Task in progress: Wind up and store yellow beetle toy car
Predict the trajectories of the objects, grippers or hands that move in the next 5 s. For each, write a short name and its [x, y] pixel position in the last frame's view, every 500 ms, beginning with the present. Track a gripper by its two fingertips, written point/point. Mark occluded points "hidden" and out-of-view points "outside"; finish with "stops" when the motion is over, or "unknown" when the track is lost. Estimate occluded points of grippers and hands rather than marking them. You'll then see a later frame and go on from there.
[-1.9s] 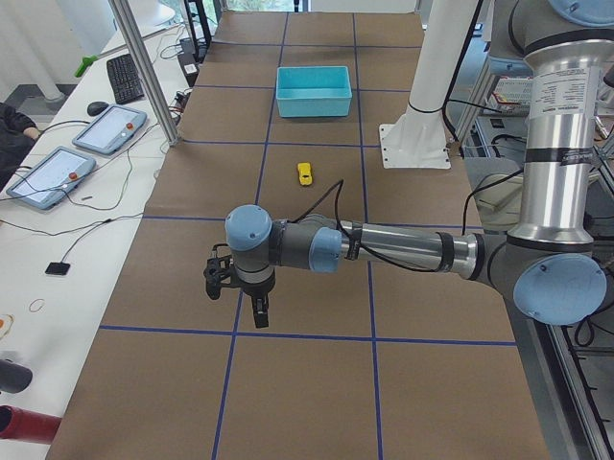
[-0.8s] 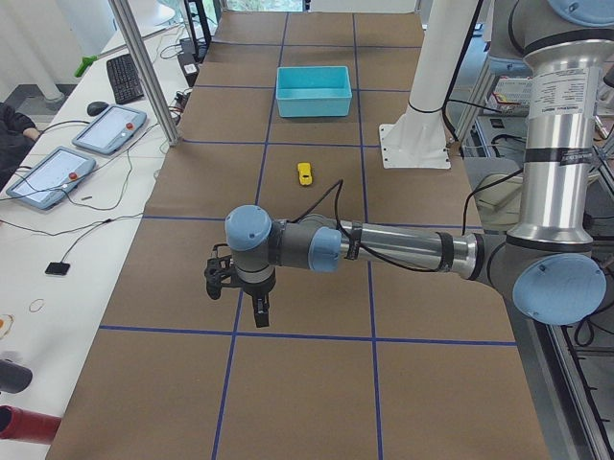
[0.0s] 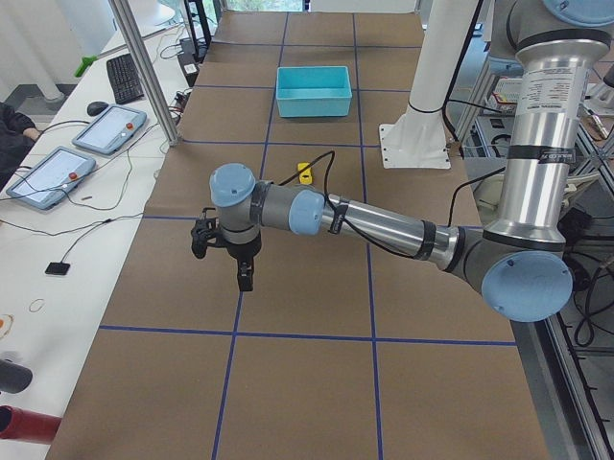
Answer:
robot's left gripper: [249, 290]/[251, 259] [258, 219]/[272, 196] [276, 176]/[298, 162] [283, 162]/[308, 156] [297, 155]/[322, 155] [299, 153]/[323, 153] [293, 155]/[316, 154] [293, 161]/[316, 159] [293, 166]/[315, 165] [293, 169]/[313, 168] [296, 171]/[311, 170]

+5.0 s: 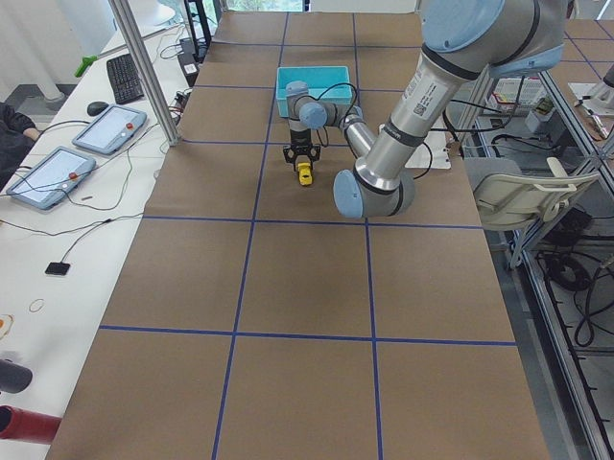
yellow beetle toy car: [304, 173] [305, 174] [307, 175] [308, 175] [308, 177] [307, 178] [308, 180] [310, 181] [310, 184] [310, 187] [310, 189]
robot's left gripper: [296, 171]/[311, 170] [299, 171]/[311, 171] [302, 170]/[314, 170] [302, 172]/[314, 172] [302, 172]/[314, 172] [302, 172]/[314, 173] [302, 176]/[314, 177] [304, 177]/[316, 178] [304, 180]/[316, 181] [304, 182]/[316, 183] [304, 185]/[316, 186]

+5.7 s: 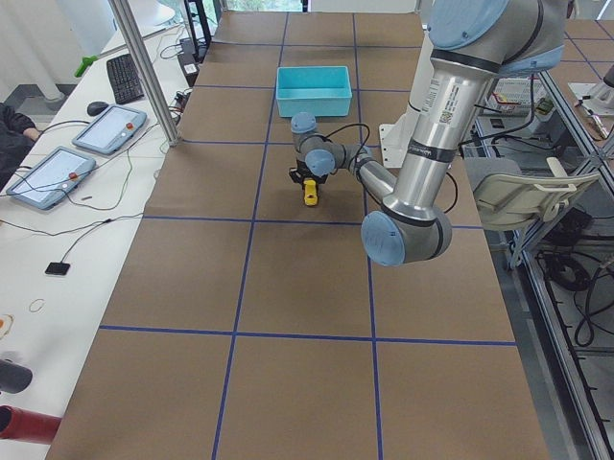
yellow beetle toy car: [310, 193] [310, 195] [309, 197] [309, 199] [309, 201] hidden hidden hidden [308, 126] stops
robot's left gripper: [304, 189]/[317, 189] [304, 190]/[316, 190] [303, 194]/[316, 194] [304, 195]/[316, 195] [303, 196]/[315, 196] [300, 200]/[320, 200] [297, 200]/[321, 199] [292, 206]/[317, 205] [279, 224]/[305, 219] [259, 245]/[284, 230] [243, 259]/[262, 235]
robot's right gripper: [305, 13]/[303, 4] [305, 13]/[303, 4] [305, 13]/[303, 4] [305, 13]/[303, 4] [305, 13]/[303, 4] [305, 13]/[303, 4] [305, 13]/[303, 4] [305, 12]/[303, 4] [304, 12]/[302, 3] [300, 14]/[296, 6] [295, 18]/[290, 9]

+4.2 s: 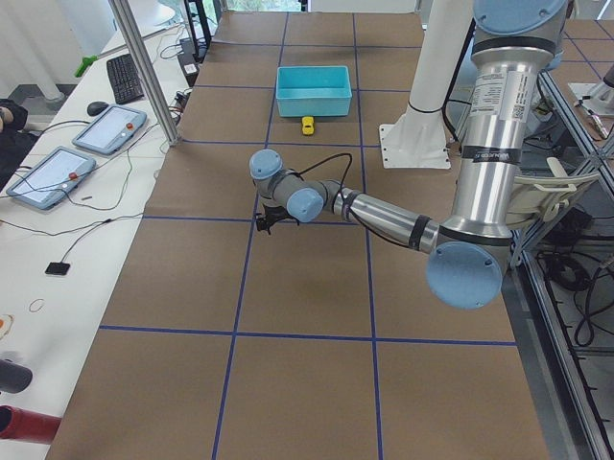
robot's left gripper: [270, 233]/[296, 224] [253, 250]/[276, 231] [238, 267]/[257, 242] [239, 303]/[256, 275] [261, 336]/[273, 304] [263, 334]/[269, 300] [265, 328]/[268, 293] [269, 332]/[271, 298] stops
robot's right gripper: [303, 12]/[300, 3] [299, 15]/[294, 6] [294, 23]/[287, 14] [291, 37]/[281, 29] [301, 56]/[287, 48] [316, 82]/[298, 76] [312, 117]/[292, 113] [317, 124]/[297, 123] [319, 122]/[299, 122] stops

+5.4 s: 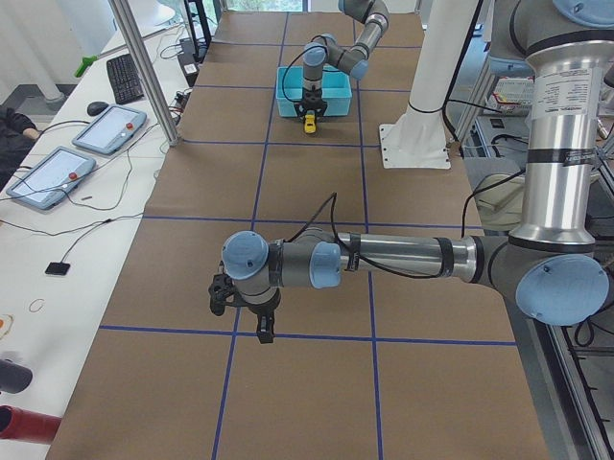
yellow beetle toy car: [310, 124] [312, 99] [314, 76] [312, 83] [312, 89] stops
robot's right gripper: [314, 124]/[305, 124] [321, 101]/[311, 101] [319, 77]/[309, 77] [316, 83]/[307, 83] [317, 95]/[308, 95] [323, 88]/[305, 89] [314, 54]/[296, 53] [311, 19]/[298, 14] [310, 10]/[309, 2] [309, 10]/[315, 2] [308, 9]/[315, 1]

